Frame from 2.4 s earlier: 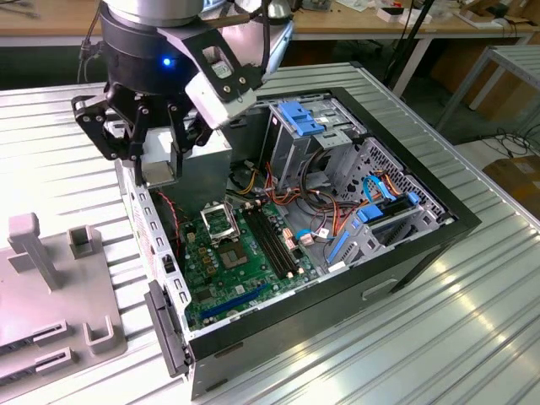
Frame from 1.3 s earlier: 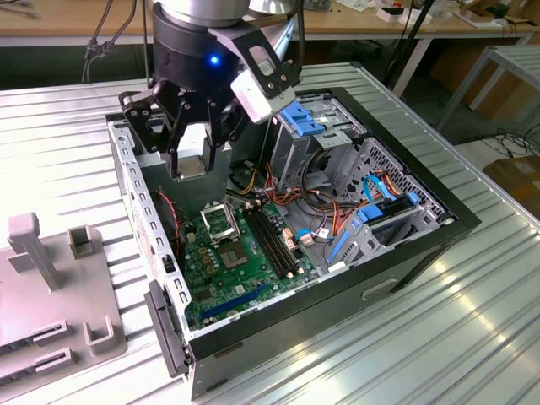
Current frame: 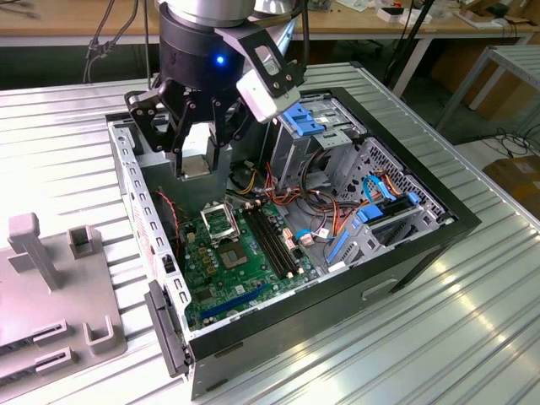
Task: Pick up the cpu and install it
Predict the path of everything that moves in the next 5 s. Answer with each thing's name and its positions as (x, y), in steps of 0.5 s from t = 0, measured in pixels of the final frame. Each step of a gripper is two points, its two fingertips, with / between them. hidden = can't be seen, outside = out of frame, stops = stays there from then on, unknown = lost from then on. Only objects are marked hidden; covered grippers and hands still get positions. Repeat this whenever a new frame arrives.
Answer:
silver square CPU: (196, 166) (199, 166) (206, 166) (214, 165) (216, 164) (218, 164) (220, 164) (222, 164) stops
gripper: (209, 166)/(178, 171) (212, 165)/(182, 171) (220, 164)/(190, 170) (227, 164)/(198, 169) (231, 163)/(202, 168) (234, 163)/(205, 168) stops

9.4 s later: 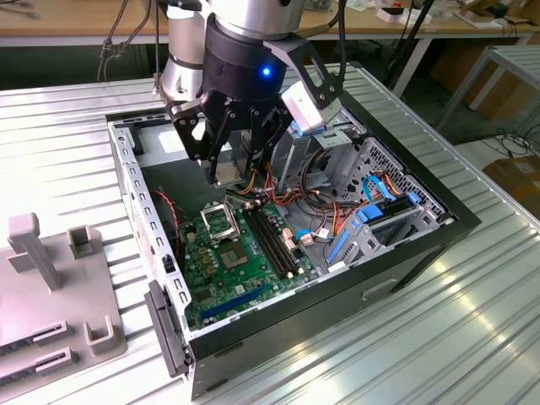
silver square CPU: (228, 174) (228, 174) (229, 175) (229, 179) (229, 183) (229, 187) (230, 191) (232, 197) (235, 203) (237, 208) (238, 213)
gripper: (239, 173)/(211, 178) (239, 173)/(211, 178) (241, 173)/(212, 179) (242, 176)/(214, 182) (242, 181)/(214, 186) (241, 185)/(214, 191) (241, 191)/(215, 197) (247, 194)/(221, 200) (248, 200)/(223, 206) (249, 209)/(225, 215) (249, 213)/(225, 220)

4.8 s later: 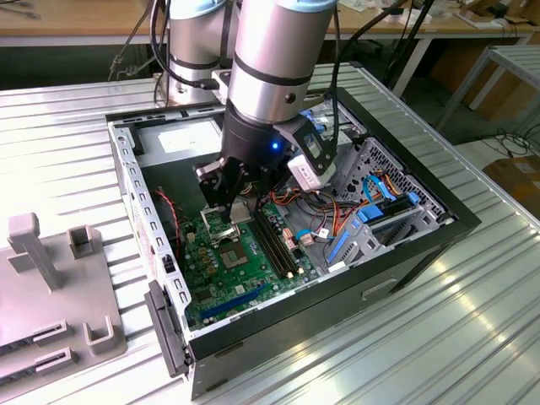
silver square CPU: (239, 212) (238, 216) (237, 219) (236, 223) (236, 227) (235, 232) (235, 236) (235, 241) (235, 246) stops
gripper: (249, 211)/(225, 218) (249, 217)/(225, 224) (248, 221)/(225, 228) (247, 225)/(224, 232) (247, 228)/(224, 234) (247, 228)/(224, 234) (247, 228)/(224, 234) (246, 232)/(223, 239) (245, 245)/(223, 252) stops

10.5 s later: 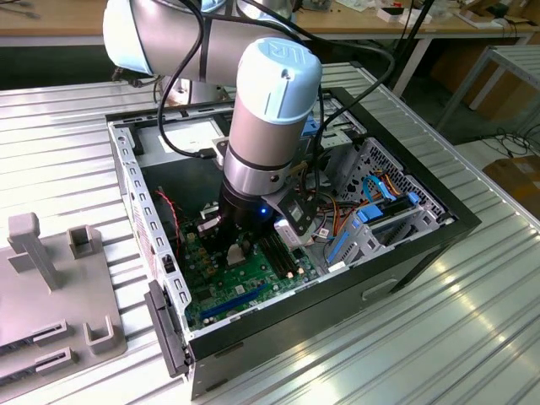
gripper: (244, 252)/(223, 260) (247, 251)/(222, 260) (247, 252)/(222, 260) (247, 249)/(222, 258) (249, 245)/(223, 253) (249, 243)/(224, 251) (246, 245)/(227, 251) (242, 246)/(232, 250) (239, 247)/(234, 249) stops

